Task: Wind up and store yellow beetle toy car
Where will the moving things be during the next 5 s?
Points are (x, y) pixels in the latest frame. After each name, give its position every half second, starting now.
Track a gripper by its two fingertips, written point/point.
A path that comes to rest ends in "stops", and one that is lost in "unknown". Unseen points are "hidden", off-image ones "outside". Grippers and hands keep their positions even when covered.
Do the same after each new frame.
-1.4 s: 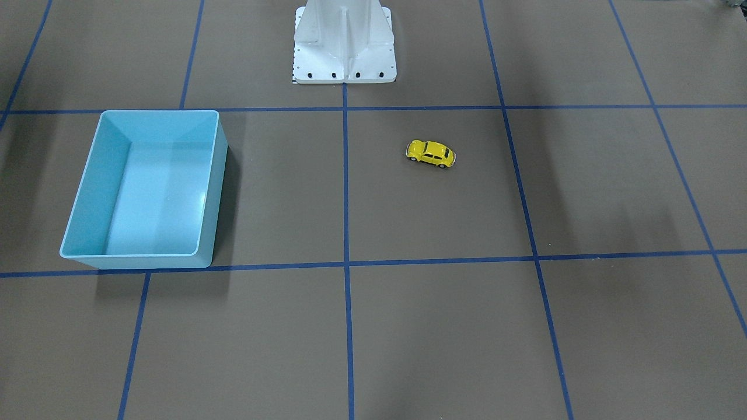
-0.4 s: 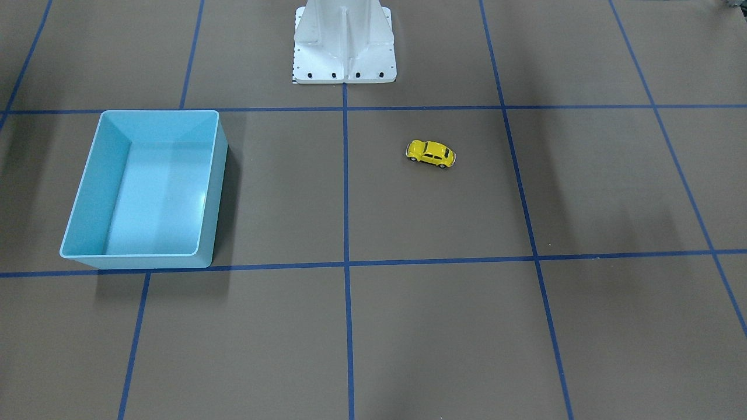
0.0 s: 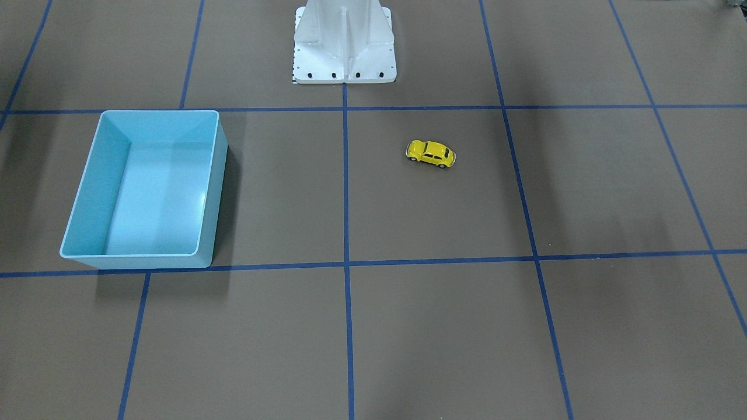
robot's left gripper: outside outside/(717, 126) (672, 153)/(629, 129) (549, 154)/(519, 122) (463, 136)/(447, 103) (446, 150)/(443, 118) (427, 164)/(429, 131) (416, 162)/(420, 131) (412, 160)/(418, 130) (414, 163)/(420, 136) (415, 165)/(421, 137)

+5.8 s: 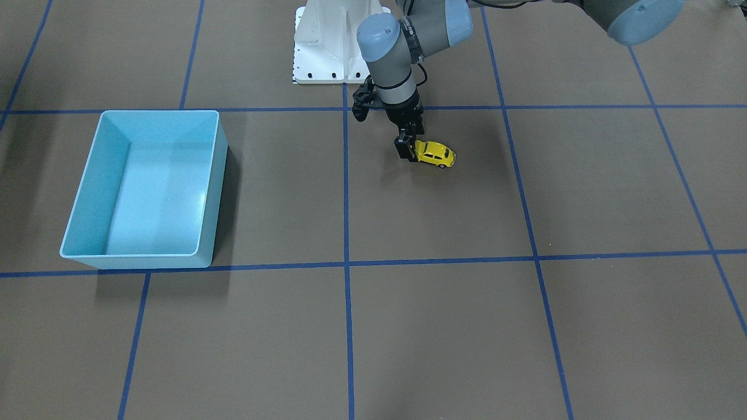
yellow beetle toy car: (431, 154) (432, 154) (432, 153) (437, 154) (462, 160) (487, 166) (493, 168) (498, 169) (504, 170) (509, 170) (511, 171)
robot's left gripper: (414, 161)/(420, 136) (413, 160)/(419, 137) (412, 160)/(418, 138) (413, 158)/(417, 143) (434, 169)/(435, 153) (470, 177)/(465, 160) (475, 176)/(471, 158) (486, 174)/(484, 156) (495, 174)/(492, 157) stops

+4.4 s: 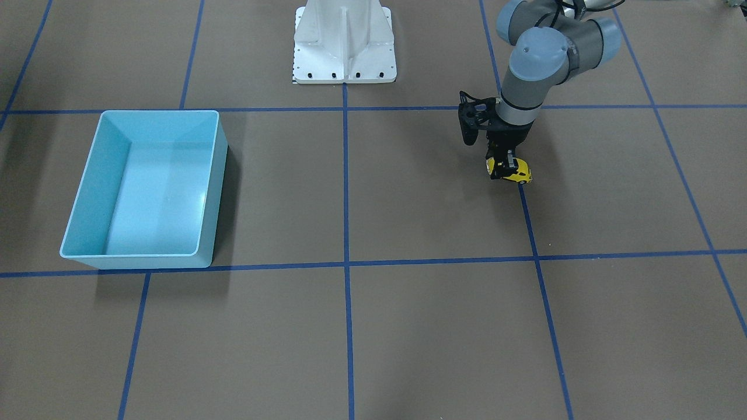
yellow beetle toy car: (509, 170) (510, 171) (513, 172) (518, 173) (521, 172) (525, 170) (530, 168) (535, 166) (541, 164) (546, 163) (551, 163)
robot's left gripper: (494, 178)/(490, 161) (495, 179)/(492, 162) (498, 180)/(495, 162) (501, 180)/(498, 163) (502, 180)/(499, 163) (508, 179)/(505, 162) (511, 177)/(508, 160) (517, 175)/(514, 159) (522, 174)/(519, 157) (527, 173)/(524, 156) (533, 174)/(530, 158)

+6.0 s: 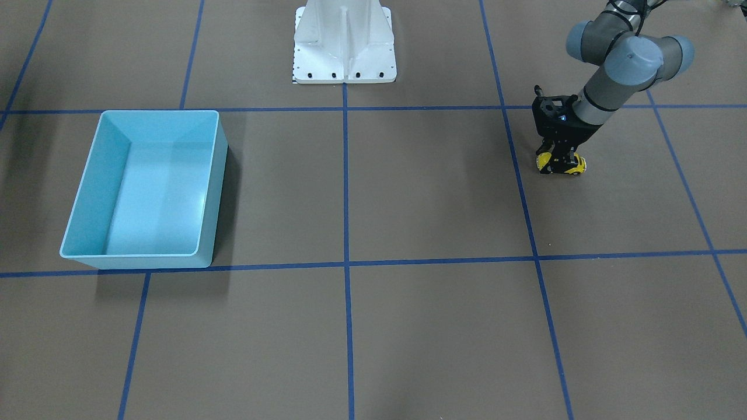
yellow beetle toy car: (561, 163) (540, 161) (517, 159) (390, 149) (297, 142) (281, 140) (266, 139) (253, 138) stops
robot's left gripper: (542, 173)/(539, 157) (545, 172)/(541, 155) (568, 184)/(557, 153) (608, 195)/(591, 163) (666, 195)/(634, 167) (701, 181)/(659, 163) (742, 163)/(699, 158) outside outside outside outside
robot's right gripper: outside outside outside outside outside outside outside outside outside (69, 127)/(17, 146) (137, 94)/(91, 125)

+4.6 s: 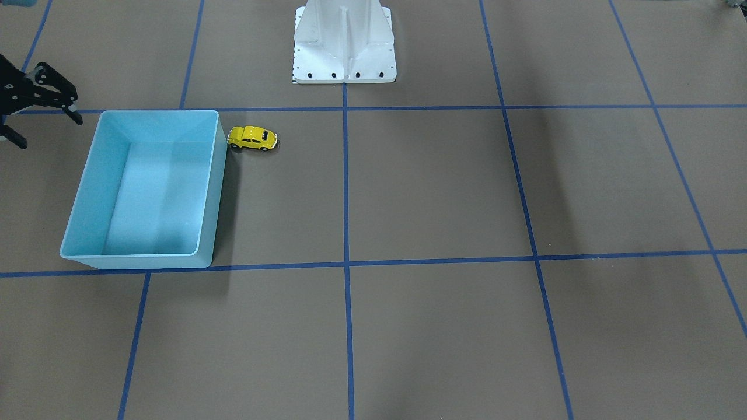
robot's right gripper: (77, 123)/(26, 144) (142, 91)/(97, 123) (194, 82)/(166, 118) (237, 90)/(218, 124) (251, 92)/(238, 123) (259, 99)/(249, 129) (261, 105)/(252, 134) (262, 110)/(253, 138) (259, 113)/(250, 141) (258, 116)/(249, 144) (257, 122)/(249, 147)

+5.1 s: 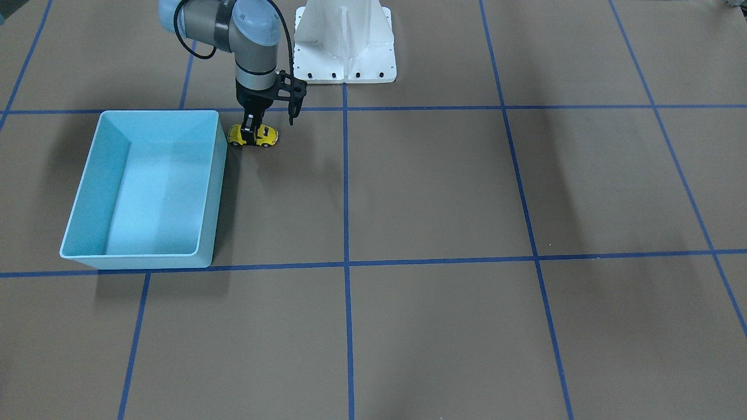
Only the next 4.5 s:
yellow beetle toy car: (253, 135) (265, 127) (224, 138) (175, 152) (159, 166) (165, 181) (169, 192) stops
robot's right gripper: (256, 125)/(250, 145) (266, 121)/(261, 136) (265, 118)/(258, 134) (186, 137)/(180, 157) (150, 171)/(145, 190) (166, 183)/(161, 201) (173, 176)/(166, 200) (165, 160)/(152, 197) (104, 146)/(66, 184) outside

